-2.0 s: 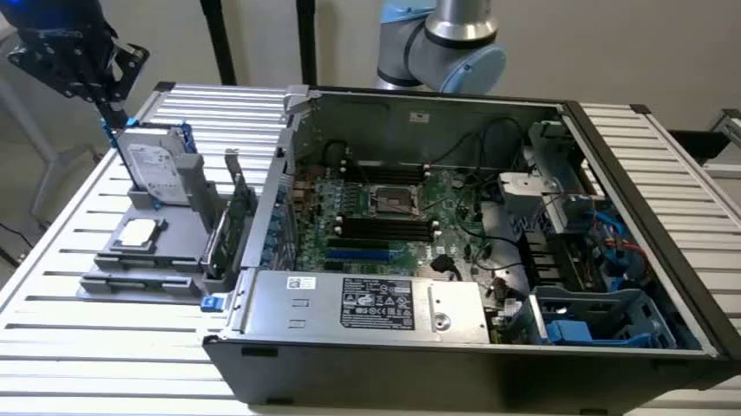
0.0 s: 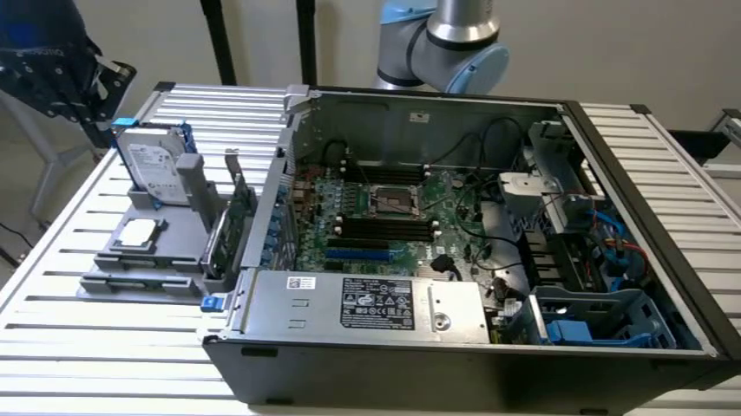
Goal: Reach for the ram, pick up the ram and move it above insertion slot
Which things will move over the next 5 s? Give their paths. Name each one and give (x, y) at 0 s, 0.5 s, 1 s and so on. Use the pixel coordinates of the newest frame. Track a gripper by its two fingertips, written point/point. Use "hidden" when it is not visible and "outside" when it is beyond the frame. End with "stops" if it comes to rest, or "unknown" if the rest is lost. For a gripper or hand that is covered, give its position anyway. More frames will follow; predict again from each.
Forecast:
gripper: (108, 144)/(107, 144) (102, 158)/(102, 158) (101, 171)/(100, 171) (102, 181)/(102, 181) (107, 189)/(107, 189) stops

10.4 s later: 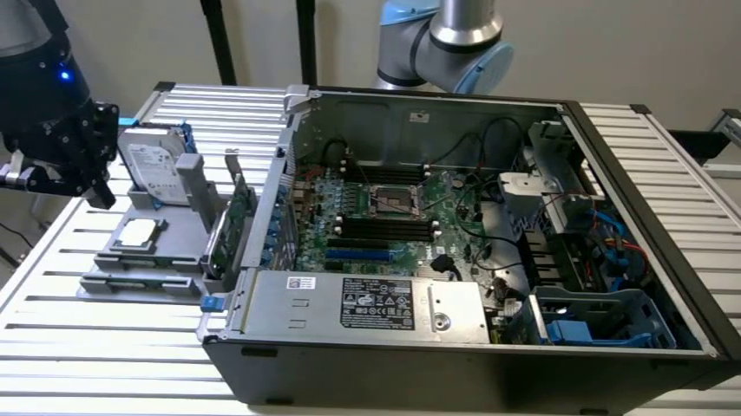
gripper: (105, 205)/(104, 205) (109, 200)/(101, 210) (115, 200)/(100, 218) (118, 206)/(103, 224) (121, 212)/(107, 229) (124, 217)/(110, 234) (126, 222)/(112, 239) (126, 228)/(113, 246) (126, 235)/(113, 253) (127, 241)/(114, 259) (129, 247)/(117, 264)

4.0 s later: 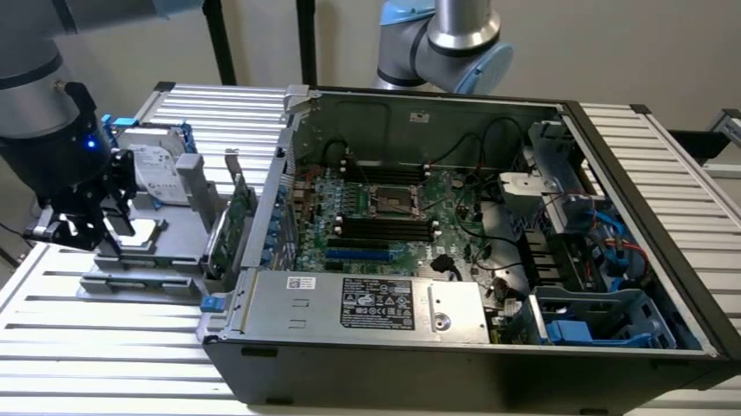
gripper: (126, 235)/(113, 253) (127, 241)/(114, 259) (129, 247)/(117, 264) (131, 252)/(119, 270) (134, 257)/(122, 275) (136, 262)/(125, 280) (138, 266)/(128, 284) (141, 270)/(132, 288) stops

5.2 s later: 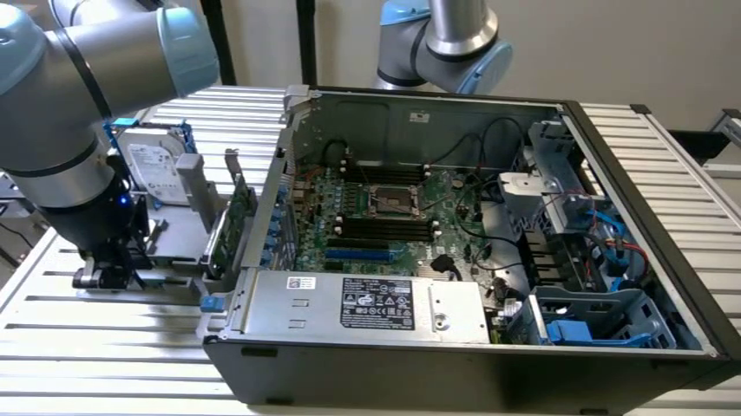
green RAM stick: (140, 283) (140, 283) (140, 283) (140, 283) (140, 282) (140, 281) (140, 279) (138, 277) (137, 275) (135, 270) (132, 264)
gripper: (144, 270)/(136, 288) (143, 271)/(136, 289) (144, 272)/(136, 290) (144, 273)/(137, 290) (141, 280)/(140, 283) (141, 280)/(140, 283) (140, 279)/(139, 282) (140, 278)/(139, 280) (139, 276)/(138, 278) (137, 272)/(136, 274) (135, 265)/(134, 268)

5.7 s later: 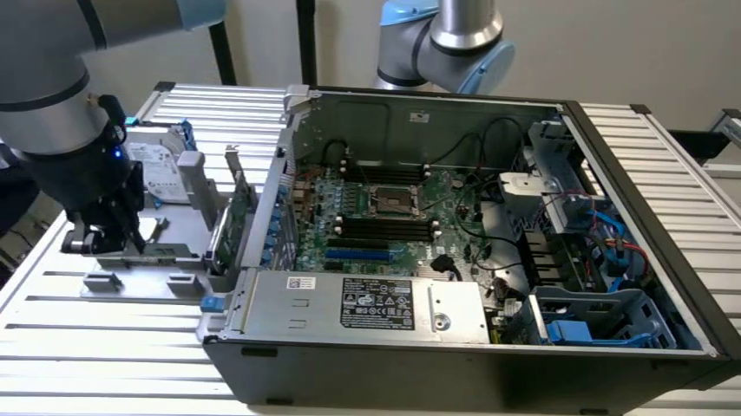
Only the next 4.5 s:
green RAM stick: (132, 250) (142, 237) (153, 225) (163, 212) (175, 201) (194, 196) (212, 190) (231, 185) (253, 183) (272, 183)
gripper: (135, 251)/(134, 253) (142, 239)/(140, 242) (150, 227)/(149, 230) (161, 214)/(159, 217) (174, 200)/(173, 203) (190, 185)/(189, 188) (212, 182)/(211, 185) (234, 181)/(234, 184) (257, 180)/(257, 183) (280, 180)/(279, 183)

